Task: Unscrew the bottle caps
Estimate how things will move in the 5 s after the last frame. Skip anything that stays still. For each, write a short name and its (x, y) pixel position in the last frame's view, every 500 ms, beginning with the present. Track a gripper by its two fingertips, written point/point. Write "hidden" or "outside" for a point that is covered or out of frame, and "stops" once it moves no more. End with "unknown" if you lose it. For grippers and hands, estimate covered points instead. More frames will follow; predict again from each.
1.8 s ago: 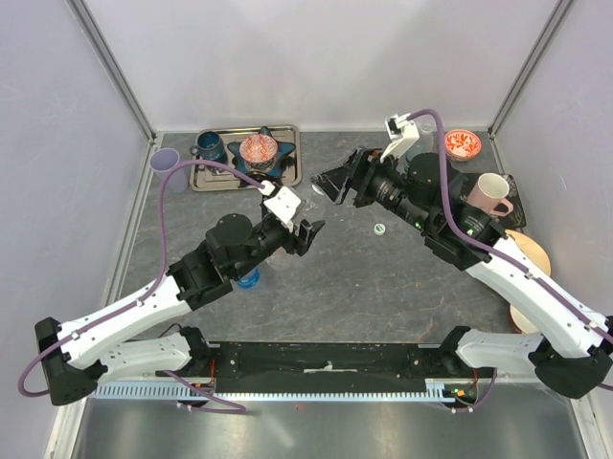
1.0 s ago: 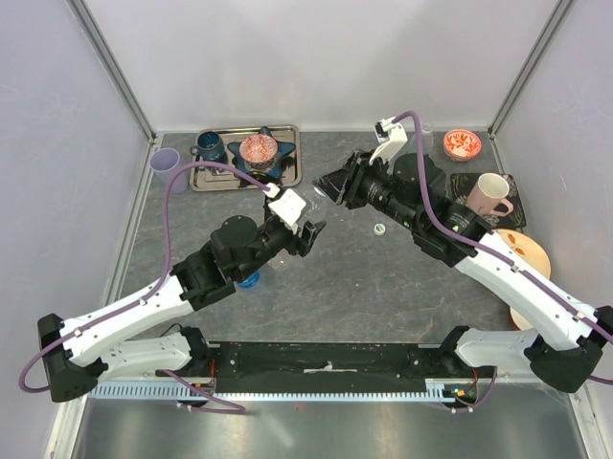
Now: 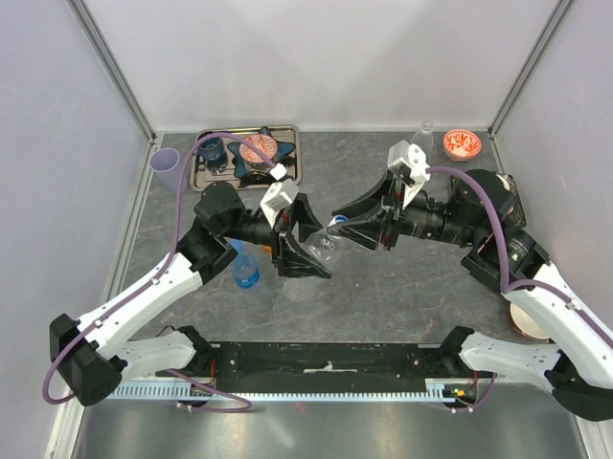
clear plastic bottle: (311, 262) (304, 275) (307, 268) (310, 243) (301, 231) (293, 226) (295, 226) (304, 235) (313, 253) (308, 265) (303, 274)
blue and white bottle cap: (338, 223) (338, 243) (341, 232) (335, 206) (322, 192) (313, 186) (317, 186) (324, 195) (334, 213) (334, 230) (336, 243)
robot's left gripper: (340, 250)/(331, 274) (337, 269)/(319, 290) (337, 259)/(325, 280) (330, 225)/(337, 249) (304, 200)/(326, 219) (302, 199)/(324, 217) (301, 200)/(324, 218) (318, 212)/(332, 236) (341, 251)/(327, 275) (335, 268)/(316, 291) (334, 263)/(318, 285)
robot's right gripper: (329, 226)/(332, 214) (331, 253)/(330, 239) (327, 242)/(332, 213) (330, 180)/(352, 163) (318, 171)/(341, 166) (307, 182)/(325, 177) (312, 184)/(321, 182) (318, 194)/(325, 188) (327, 230)/(329, 217) (330, 258)/(327, 243) (331, 256)/(330, 231)

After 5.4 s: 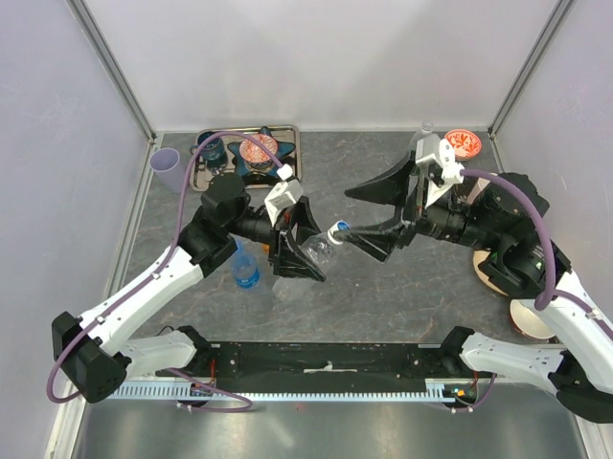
clear plastic bottle: (306, 265) (305, 230) (297, 221) (295, 220) (295, 220) (295, 221) (300, 230) (299, 261) (298, 266) (284, 259) (269, 253)
blue and white bottle cap: (338, 231) (325, 189) (319, 184) (316, 183) (316, 183) (316, 184) (321, 193) (333, 231) (350, 236) hidden hidden
robot's left gripper: (334, 253)/(326, 276) (317, 205)/(332, 228) (305, 198)/(327, 217) (303, 197)/(325, 215) (303, 197)/(325, 215) (302, 197)/(325, 215) (311, 207)/(329, 229) (332, 253)/(318, 278) (329, 264)/(309, 287) (325, 247)/(316, 273) (287, 228)/(296, 250)
robot's right gripper: (336, 227)/(346, 190) (325, 174)/(350, 164) (311, 171)/(335, 166) (310, 172)/(329, 168) (311, 174)/(327, 170) (313, 176)/(322, 175) (316, 188)/(324, 183) (327, 238)/(327, 224) (340, 270)/(335, 254) (382, 170)/(392, 165) (367, 243)/(376, 242)

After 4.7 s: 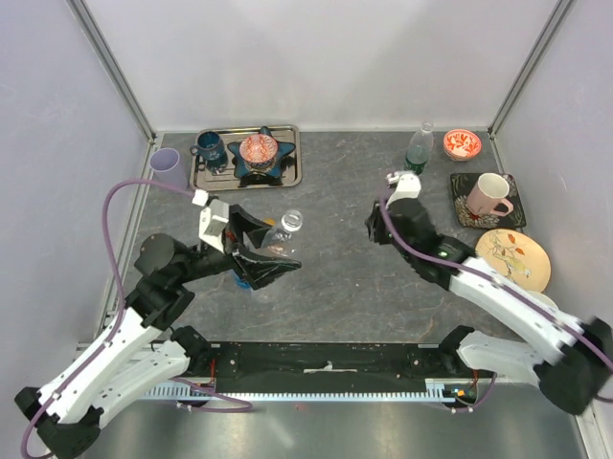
clear plastic bottle: (273, 252) (267, 254) (269, 255) (271, 255) (279, 253) (298, 244) (298, 243) (299, 243) (324, 217) (367, 169) (378, 148)
robot's left gripper: (297, 234)/(302, 259) (285, 230)/(296, 251) (285, 232)/(296, 253) (286, 233)/(297, 254) (298, 234)/(309, 253) (316, 222)/(326, 240) (319, 222)/(329, 240) (319, 221)/(328, 239) (287, 204)/(311, 225) (247, 213)/(274, 233) (249, 222)/(276, 244)
robot's right gripper: (370, 222)/(379, 221) (357, 238)/(366, 238) (355, 238)/(366, 238) (345, 231)/(366, 232) (346, 160)/(369, 159) (320, 196)/(335, 188) (316, 202)/(325, 197) (315, 203)/(322, 200) (335, 180)/(345, 177) (385, 128)/(396, 130) (387, 117)/(397, 119)

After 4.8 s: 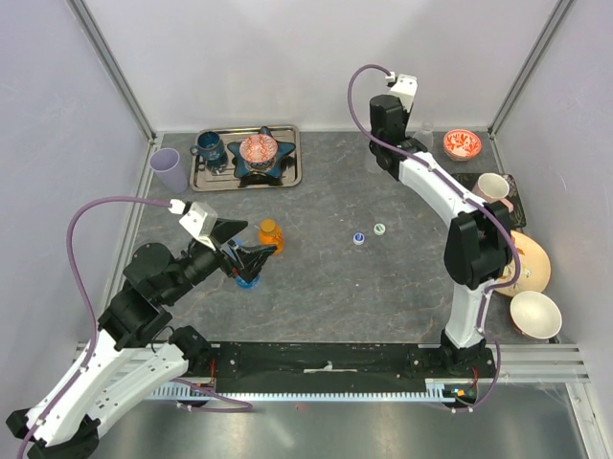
orange juice bottle: (271, 237) (271, 237) (271, 237) (271, 237) (271, 237) (271, 237) (271, 237) (271, 237) (271, 237) (274, 237) (319, 214)
robot's left gripper: (249, 222)/(276, 243) (253, 223)/(279, 244) (254, 225)/(281, 247) (255, 226)/(281, 247) (256, 227)/(282, 249) (254, 226)/(280, 247) (204, 220)/(238, 229) (187, 221)/(223, 226) (188, 221)/(223, 227) (188, 221)/(224, 227) (208, 211)/(243, 218)
robot's right gripper: (388, 119)/(399, 121) (387, 121)/(397, 122) (386, 123)/(396, 125) (388, 127)/(401, 129) (383, 130)/(405, 134) (384, 116)/(411, 122) (302, 208)/(324, 200) (268, 227)/(292, 216) (263, 227)/(288, 217) (268, 226)/(280, 221) (316, 202)/(330, 199)

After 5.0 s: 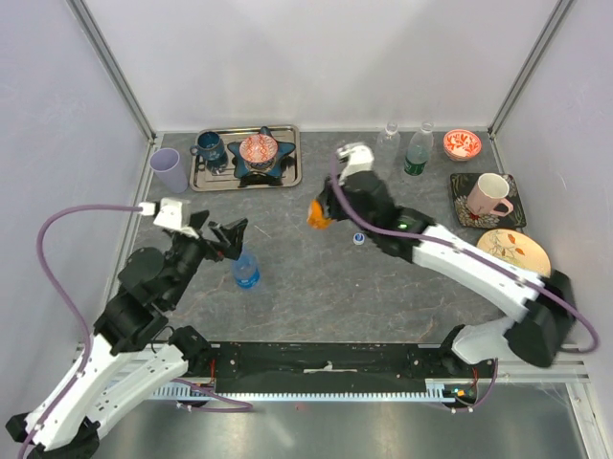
orange juice bottle: (323, 211) (331, 219) (324, 225) (313, 224) (310, 225) (312, 227) (314, 221) (312, 216) (311, 216) (312, 217) (315, 233)
robot's left gripper: (211, 210)/(246, 217) (289, 183)/(308, 200) (313, 212)/(311, 240) (326, 231)/(322, 257) (326, 235)/(324, 257) (325, 235)/(326, 255) (322, 220)/(336, 244) (310, 210)/(330, 229) (309, 209)/(329, 228) (309, 210)/(329, 230) (327, 233)/(334, 258)
robot's right gripper: (320, 198)/(334, 195) (343, 200)/(355, 196) (329, 211)/(335, 205) (316, 212)/(322, 205) (309, 214)/(316, 207) (308, 217)/(320, 207) (321, 185)/(342, 181) (315, 190)/(335, 188) (312, 191)/(328, 189) (315, 193)/(324, 191) (315, 217)/(321, 207)

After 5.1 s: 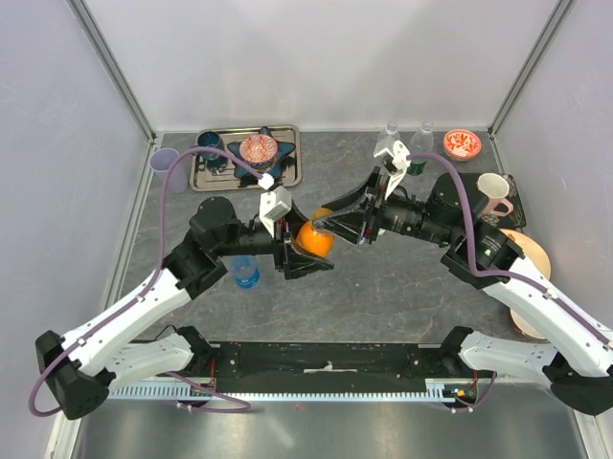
orange juice bottle: (315, 235) (317, 262) (318, 254) (320, 235) (320, 220) (316, 215) (316, 216) (315, 216) (314, 216) (317, 233) (316, 253)
robot's left gripper: (332, 238)/(334, 264) (334, 276)/(316, 298) (336, 266)/(323, 289) (334, 246)/(331, 271) (323, 217)/(340, 240) (309, 208)/(331, 228) (308, 207)/(330, 227) (307, 206)/(330, 225) (307, 207)/(329, 226) (334, 237)/(333, 264) (331, 271)/(313, 294)
robot's right gripper: (315, 221)/(320, 210) (324, 259)/(321, 242) (323, 258)/(323, 234) (326, 233)/(336, 200) (323, 184)/(346, 174) (313, 185)/(336, 180) (311, 186)/(330, 183) (312, 189)/(329, 186) (312, 192)/(323, 188) (317, 218)/(323, 204) (322, 254)/(320, 235)

